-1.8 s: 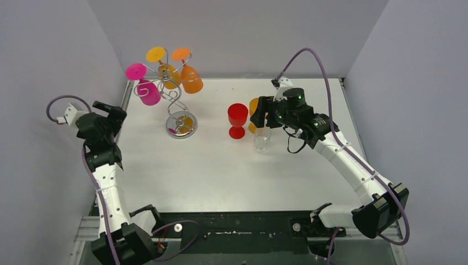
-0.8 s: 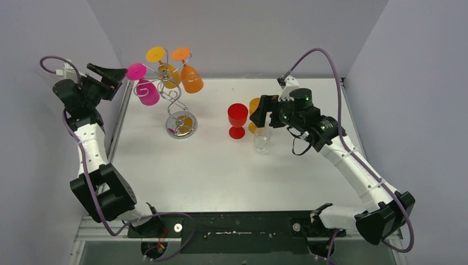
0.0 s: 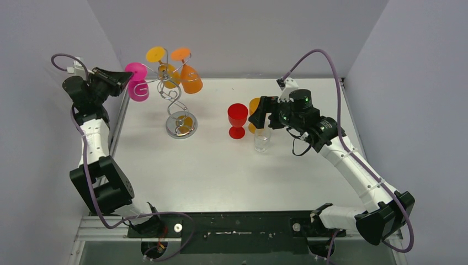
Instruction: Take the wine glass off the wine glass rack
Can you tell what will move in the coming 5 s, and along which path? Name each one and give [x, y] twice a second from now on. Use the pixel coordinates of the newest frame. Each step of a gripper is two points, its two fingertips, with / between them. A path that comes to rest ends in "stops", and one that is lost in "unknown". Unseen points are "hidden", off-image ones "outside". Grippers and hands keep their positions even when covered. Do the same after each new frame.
pink wine glass: [137, 83] [138, 78] [140, 73] [145, 73] [144, 76] [141, 80] [132, 89] [128, 102] [148, 115] [178, 126] [208, 141]
robot's left gripper: [131, 73]/[132, 72] [130, 70]/[130, 69] [126, 65]/[126, 64] [138, 65]/[138, 64] [133, 66]/[133, 65] [133, 70]/[133, 70] [123, 79]/[123, 78] [121, 88]/[121, 88] [145, 106]/[145, 106] [176, 121]/[177, 121] [213, 143]/[214, 143]
robot's right gripper: [250, 118]/[269, 117] [250, 119]/[269, 118] [251, 119]/[269, 118] [251, 119]/[270, 118] [251, 120]/[270, 118] [251, 121]/[270, 120] [251, 122]/[270, 121] [250, 123]/[269, 122] [249, 126]/[267, 125] [243, 126]/[259, 125] [224, 138]/[231, 136]

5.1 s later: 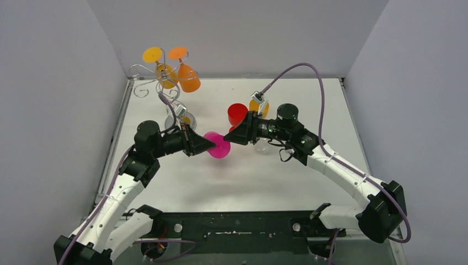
pink wine glass: [216, 145] [219, 143] [221, 143] [221, 141] [221, 140] [222, 147] [224, 152] [229, 156] [231, 157] stops
robot's left gripper: [215, 143]/[216, 143] [216, 141]/[217, 141] [217, 144]/[220, 147] [223, 149]/[223, 150] [225, 152]/[225, 153] [221, 165]/[221, 166] [219, 178]/[219, 179] [219, 184]/[219, 186] stops
robot's right gripper: [224, 138]/[228, 136] [223, 141]/[224, 141] [225, 143]/[225, 142] [225, 141]/[226, 141] [227, 140]/[229, 136] [244, 122]/[249, 118] [244, 124]/[249, 122] [240, 131]/[241, 131] [236, 139]/[235, 139] [236, 145]/[235, 145] [235, 147]/[235, 147]

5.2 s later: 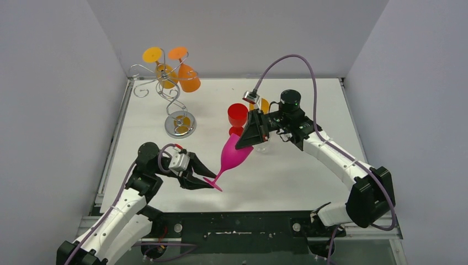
pink wine glass: [233, 157] [233, 150] [238, 144] [242, 138] stops
robot's left gripper: [217, 177]/[215, 185] [212, 161]/[213, 181] [196, 143]/[209, 158] [185, 137]/[202, 144] [182, 137]/[200, 143] [179, 136]/[198, 141] [176, 133]/[195, 138] [167, 125]/[189, 129] [140, 123]/[163, 116] [102, 110]/[123, 92] [110, 79]/[120, 65]
robot's right gripper: [235, 147]/[235, 147] [233, 141]/[233, 141] [235, 143]/[236, 142] [236, 138]/[238, 137] [234, 138]/[236, 137] [236, 136]/[238, 135] [234, 134]/[238, 132] [229, 130]/[239, 125] [233, 126]/[248, 120] [244, 119]/[261, 114] [245, 121]/[263, 115]

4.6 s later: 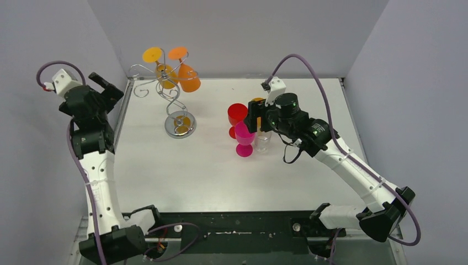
yellow wine glass: [162, 70] [162, 70] [162, 70] [162, 70] [162, 70] [162, 69] [158, 68] [159, 62] [160, 59] [159, 58] [162, 56]
robot's left gripper: [93, 104]/[112, 85] [115, 74]/[124, 62] [129, 58]/[137, 50] [140, 59]/[144, 54] [144, 59]/[146, 56] [145, 58]/[146, 56] [148, 53]/[148, 52] [149, 53]/[149, 52] [149, 53]/[149, 52] [146, 51]/[146, 51] [149, 48]/[149, 47]
robot's right gripper: [245, 120]/[263, 115] [244, 122]/[262, 116] [241, 124]/[258, 119] [238, 126]/[256, 121] [237, 126]/[255, 122] stops

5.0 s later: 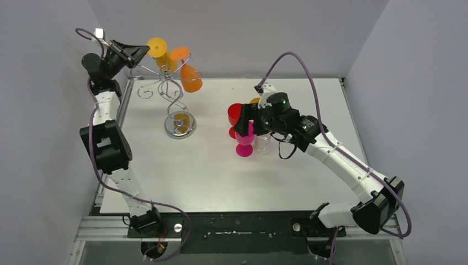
yellow wine glass: [162, 56] [162, 54] [159, 56] [159, 56] [158, 58] [152, 61] [144, 64] [137, 65] [130, 62] [124, 57] [119, 50]
robot's left gripper: [149, 47]/[149, 47] [149, 44]/[149, 44] [146, 47]/[146, 47] [146, 48]/[146, 47] [145, 50]/[145, 49] [142, 52]/[142, 52] [135, 55]/[135, 55] [120, 55]/[120, 55] [117, 57]/[117, 57] [115, 55]/[115, 55] [110, 49]/[111, 49]

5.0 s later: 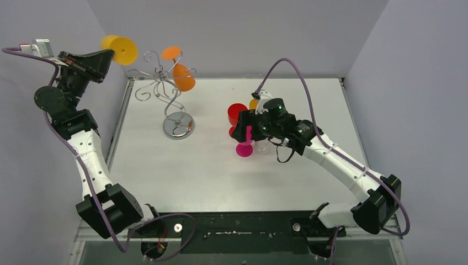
yellow wine glass: [119, 50] [142, 59] [177, 77] [214, 101] [228, 119] [229, 120] [226, 122] [224, 123] [224, 126] [223, 129] [224, 139]
robot's left gripper: [111, 49]/[112, 49] [129, 63]/[130, 63] [174, 77]/[175, 78] [205, 102]/[205, 103] [220, 120]/[220, 120] [218, 125]/[220, 131] [221, 136]/[221, 139] [224, 138]/[224, 140] [225, 140]/[225, 141] [224, 148]/[224, 149] [223, 160]/[223, 160]
robot's right gripper: [232, 135]/[250, 131] [231, 134]/[248, 130] [232, 133]/[249, 128] [236, 127]/[248, 117] [231, 130]/[235, 126] [231, 130]/[232, 129] [230, 132]/[231, 132] [227, 134]/[228, 133] [227, 135]/[228, 133] [229, 134]/[234, 128] [240, 119]/[247, 114]

